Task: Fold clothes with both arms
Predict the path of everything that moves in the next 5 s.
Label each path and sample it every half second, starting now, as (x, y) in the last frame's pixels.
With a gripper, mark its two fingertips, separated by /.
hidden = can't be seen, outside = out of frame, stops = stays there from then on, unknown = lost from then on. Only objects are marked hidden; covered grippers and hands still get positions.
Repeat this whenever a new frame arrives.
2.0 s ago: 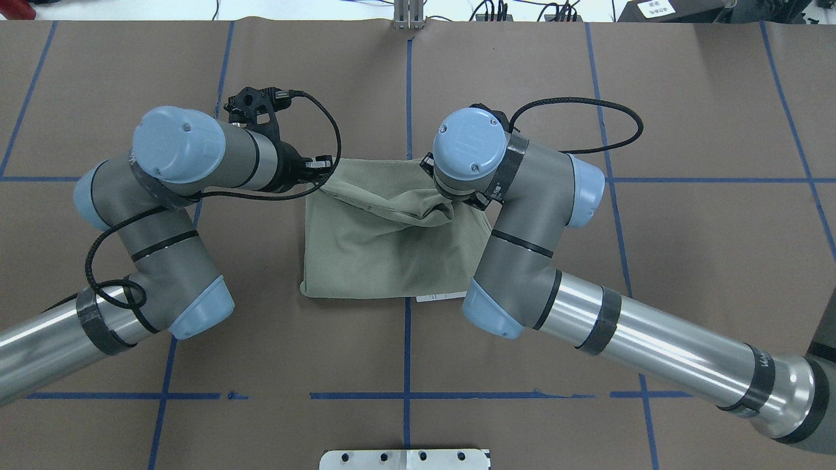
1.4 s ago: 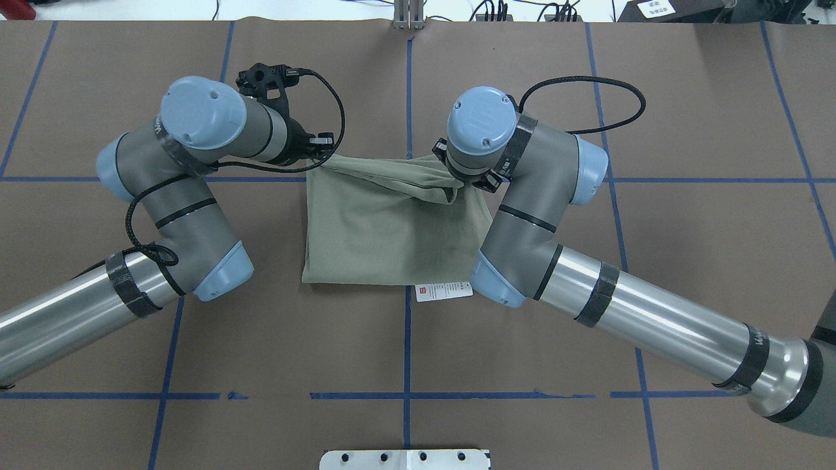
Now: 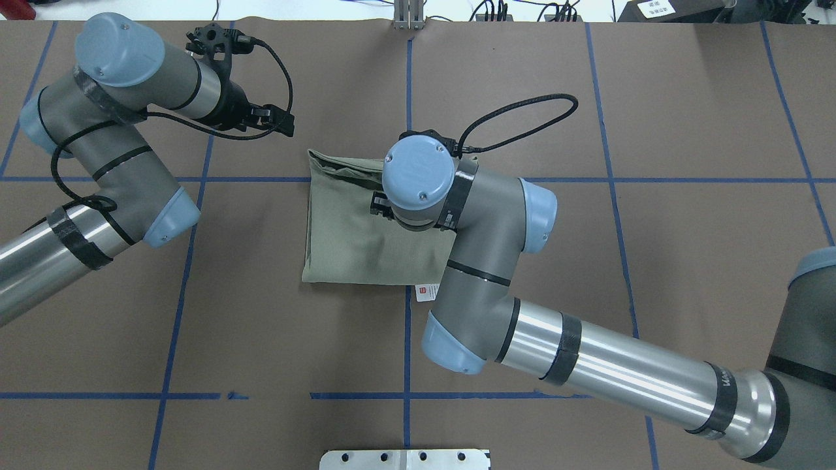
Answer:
robot's left gripper: (249, 126)/(292, 131) (248, 127)/(291, 132) (249, 126)/(292, 131) (250, 125)/(293, 131) (250, 126)/(293, 131) (251, 126)/(293, 131) (250, 126)/(293, 131) (250, 126)/(293, 132) (250, 127)/(293, 132) (269, 135)/(313, 133) (316, 146)/(356, 136)
robot's right gripper: (394, 212)/(441, 222) (409, 211)/(455, 217) (441, 159)/(485, 164) (472, 100)/(516, 105) (443, 95)/(489, 102) (420, 131)/(467, 136) (430, 162)/(474, 161) (454, 166)/(498, 157) (488, 149)/(530, 133) (481, 111)/(527, 102) (487, 93)/(534, 88)

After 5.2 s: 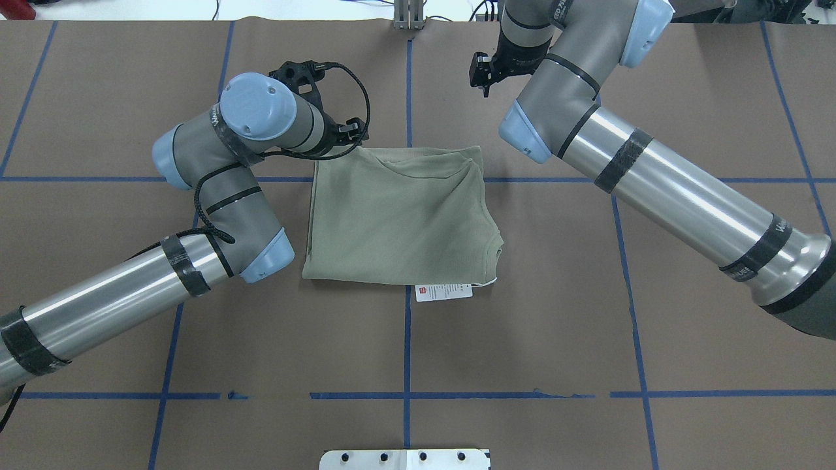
robot's left gripper: (322, 149)/(359, 140) (330, 154)/(359, 147) (339, 155)/(356, 151) (344, 153)/(344, 153) (334, 148)/(347, 146) (314, 145)/(356, 135) (317, 142)/(360, 130) (323, 139)/(363, 129) (324, 139)/(355, 133) (323, 141)/(352, 137) (329, 148)/(357, 145)

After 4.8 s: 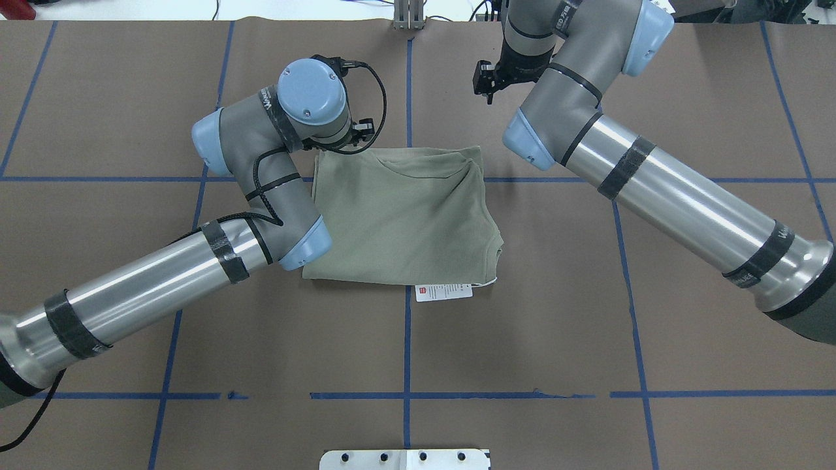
robot's left gripper: (327, 145)/(355, 142) (334, 151)/(355, 148) (334, 153)/(334, 153) (322, 151)/(322, 151) (318, 145)/(319, 145) (292, 123)/(319, 124) (160, 68)/(209, 81) outside outside outside outside
robot's right gripper: (491, 100)/(538, 95) (491, 101)/(538, 95) (490, 100)/(537, 95) (490, 100)/(538, 95) (491, 101)/(539, 96) (503, 89)/(551, 85) (594, 64)/(642, 58) (791, 56)/outside outside outside outside

